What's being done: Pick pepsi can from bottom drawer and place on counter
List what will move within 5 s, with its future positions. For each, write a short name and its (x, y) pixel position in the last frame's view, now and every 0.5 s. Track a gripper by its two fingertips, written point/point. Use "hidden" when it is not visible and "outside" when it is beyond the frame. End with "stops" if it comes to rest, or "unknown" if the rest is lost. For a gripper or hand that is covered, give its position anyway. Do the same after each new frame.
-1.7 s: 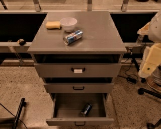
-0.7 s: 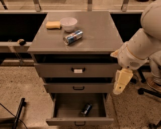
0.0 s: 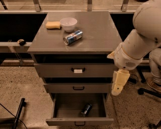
robot gripper with yellow fingers: (107, 57)/(114, 94) (105, 63)/(110, 99) (102, 70)/(106, 104) (99, 75)/(102, 107) (97, 78)/(96, 106) (97, 80)/(97, 108) (97, 82)/(97, 110) (97, 84)/(98, 111) (98, 86)/(100, 112) (98, 87)/(102, 113) (100, 85)/(102, 110)

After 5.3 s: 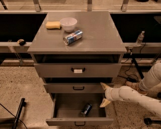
robot gripper with yellow fingers: (101, 83)/(100, 107) (100, 84)/(100, 107) (98, 88)/(99, 106) (95, 92)/(98, 111) (89, 97)/(95, 116) (87, 99)/(93, 118) (87, 98)/(94, 119) (87, 97)/(94, 118) (87, 96)/(94, 116) (85, 97)/(92, 116) (83, 99)/(90, 116)

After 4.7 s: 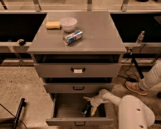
dark blue pepsi can: (87, 110) (87, 110) (86, 110) (86, 110) (85, 110) (88, 110) (93, 110) (100, 109) (109, 108) (112, 104) (113, 103)
robot gripper with yellow fingers: (84, 97)/(92, 116) (82, 100)/(90, 116) (82, 102)/(89, 116) (82, 104)/(88, 115) (83, 106)/(87, 115) (86, 105)/(88, 114) (91, 104)/(93, 115) (98, 103)/(99, 115) (107, 102)/(108, 114) (110, 98)/(111, 111) (111, 96)/(112, 110)

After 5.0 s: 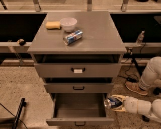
dark blue pepsi can: (113, 103) (116, 97) (118, 92) (120, 89) (123, 85) (133, 76) (138, 66) (139, 57) (137, 48) (134, 40) (129, 35)
robot gripper with yellow fingers: (111, 96)/(112, 110) (114, 91)/(114, 104) (116, 85)/(116, 99) (118, 83)/(117, 97) (121, 78)/(120, 92) (131, 69)/(129, 83) (135, 59)/(135, 74) (135, 49)/(136, 65) (132, 41)/(136, 56) (129, 33)/(134, 48) (125, 29)/(129, 43)

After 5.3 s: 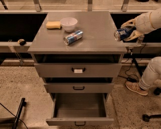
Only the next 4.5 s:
dark blue pepsi can: (125, 33) (117, 35) (114, 35) (110, 35) (102, 34) (102, 33) (102, 33) (99, 31) stops
robot gripper with yellow fingers: (121, 27)/(125, 41) (114, 28)/(118, 42) (111, 29)/(115, 42) (106, 29)/(112, 42) (99, 27)/(105, 40) (99, 27)/(104, 39) (98, 26)/(104, 39) (97, 19)/(107, 44) (102, 14)/(113, 44) (106, 11)/(117, 42)

